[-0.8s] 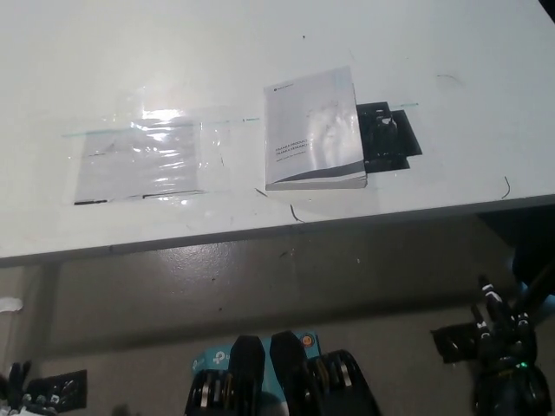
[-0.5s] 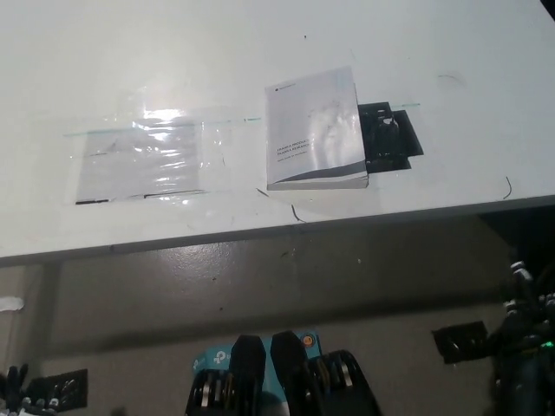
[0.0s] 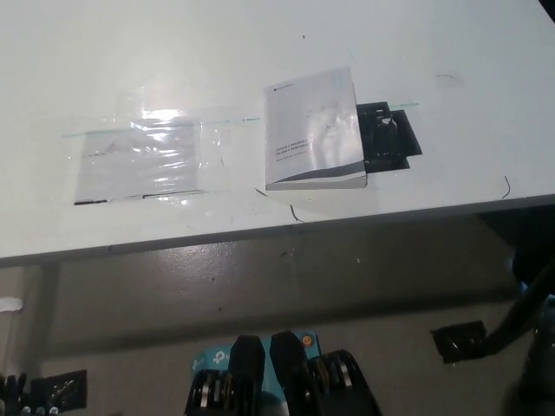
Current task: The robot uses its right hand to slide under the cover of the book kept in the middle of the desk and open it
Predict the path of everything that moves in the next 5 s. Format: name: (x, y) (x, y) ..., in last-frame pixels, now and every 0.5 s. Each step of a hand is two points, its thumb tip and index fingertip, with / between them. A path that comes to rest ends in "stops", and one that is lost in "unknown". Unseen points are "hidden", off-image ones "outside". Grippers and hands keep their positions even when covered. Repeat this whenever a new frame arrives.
white paperback book: (313, 132) (313, 132) (313, 132) (313, 132) (313, 132) (313, 132) (313, 132) (313, 132) (312, 128) (290, 126) (275, 130)
right robot hand: outside outside (511, 87)/(553, 98) (459, 98)/(507, 104) (397, 103)/(446, 103) (359, 111)/(411, 108) (340, 119)/(393, 113) (330, 118)/(384, 108) (310, 119)/(363, 110) (231, 117)/(285, 90) (198, 140)/(250, 102)

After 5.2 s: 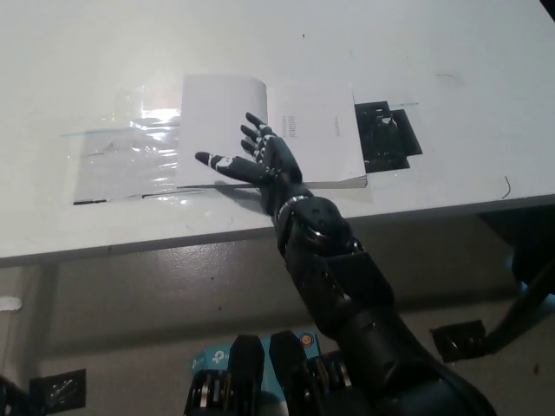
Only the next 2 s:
right robot hand: (198, 156)/(248, 115) (192, 185)/(233, 130) (202, 137)/(251, 87) (328, 87)/(381, 57) (454, 85)/(505, 71)

